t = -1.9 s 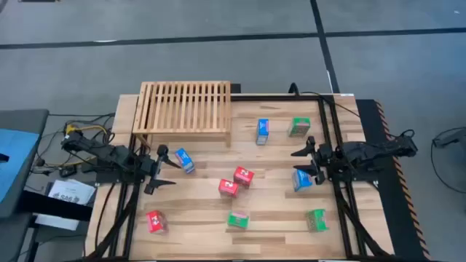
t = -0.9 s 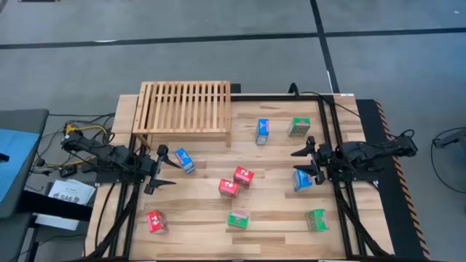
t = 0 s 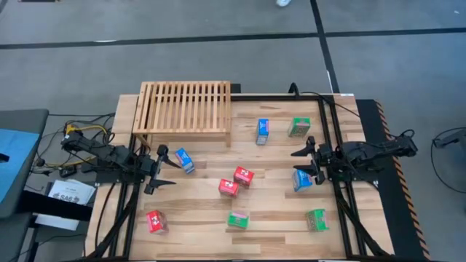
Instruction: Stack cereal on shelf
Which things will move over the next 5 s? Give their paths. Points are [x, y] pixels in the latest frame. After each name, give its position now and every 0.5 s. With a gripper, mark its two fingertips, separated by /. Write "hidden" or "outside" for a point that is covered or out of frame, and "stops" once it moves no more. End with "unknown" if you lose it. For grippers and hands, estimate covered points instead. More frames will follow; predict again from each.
robot's right gripper: [293, 167]/[291, 155] [293, 167]/[291, 155] [293, 167]/[291, 155] [293, 167]/[291, 155] [293, 167]/[291, 155] [293, 167]/[291, 155] [301, 158]/[297, 146] [313, 133]/[313, 119] [291, 108]/[296, 98] [272, 104]/[280, 98] [258, 115]/[266, 112]

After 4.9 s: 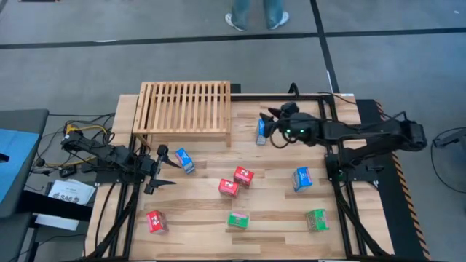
blue cereal box: [262, 132] [262, 132] [262, 132] [262, 132] [262, 132] [262, 132] [262, 132] [262, 132] [262, 132] [261, 129] [255, 114]
robot's right gripper: [259, 114]/[268, 109] [255, 117]/[265, 115] [257, 111]/[272, 109] [255, 117]/[272, 117] [256, 121]/[273, 121] [254, 129]/[271, 129] [255, 131]/[272, 129] [255, 131]/[272, 128] [258, 130]/[269, 129] [259, 132]/[267, 130] [257, 129]/[264, 126]

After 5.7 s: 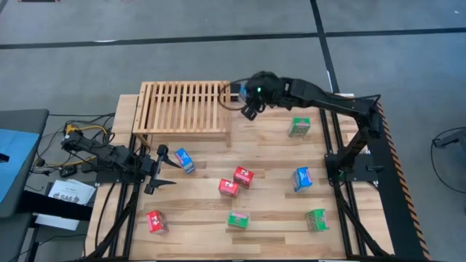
blue cereal box: [247, 94] [237, 71] [225, 72] [221, 85] [221, 93] stops
robot's right gripper: [245, 98]/[250, 91] [236, 73]/[241, 65] [222, 73]/[226, 65] [219, 89]/[222, 81] [221, 97]/[223, 88] [222, 101]/[223, 91] [220, 101]/[221, 89] [221, 97]/[223, 83] [225, 94]/[228, 79] [233, 108]/[237, 95] [228, 112]/[232, 99]

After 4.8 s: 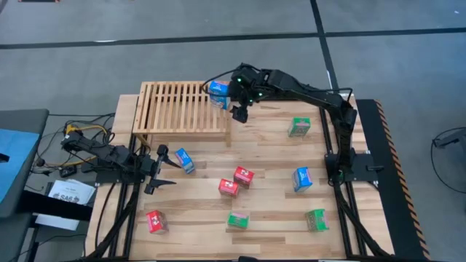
robot's right gripper: [230, 113]/[234, 100] [225, 111]/[228, 98] [221, 106]/[225, 93] [223, 118]/[226, 104] [217, 125]/[219, 110] [211, 124]/[213, 110] [213, 116]/[217, 102] [213, 112]/[218, 98] [213, 113]/[218, 100] [208, 116]/[212, 102] [209, 124]/[214, 110]

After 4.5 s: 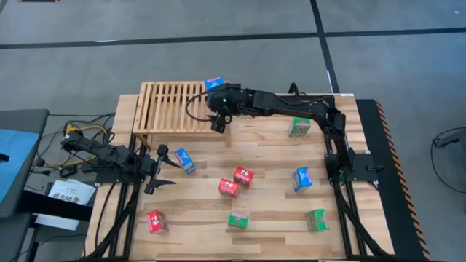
robot's right gripper: [208, 116]/[212, 102] [209, 124]/[214, 110] [209, 116]/[214, 103] [206, 111]/[212, 98] [204, 119]/[209, 105] [208, 113]/[213, 99] [206, 108]/[211, 94] [203, 108]/[209, 94] [205, 116]/[210, 101] [213, 117]/[218, 101] [225, 109]/[231, 92]

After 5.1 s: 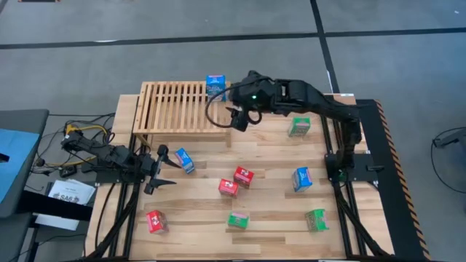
robot's left gripper: [181, 169]/[176, 183] [181, 170]/[175, 184] [182, 166]/[176, 183] [182, 161]/[177, 180] [177, 154]/[171, 173] [187, 150]/[185, 170] [205, 155]/[205, 176] [218, 162]/[217, 181] [229, 171]/[226, 190] [231, 176]/[228, 194] [229, 177]/[227, 193]
robot's right gripper: [227, 108]/[234, 91] [231, 104]/[238, 88] [231, 103]/[239, 87] [238, 97]/[247, 81] [251, 89]/[261, 72] [256, 97]/[265, 81] [262, 111]/[270, 94] [264, 118]/[272, 100] stops

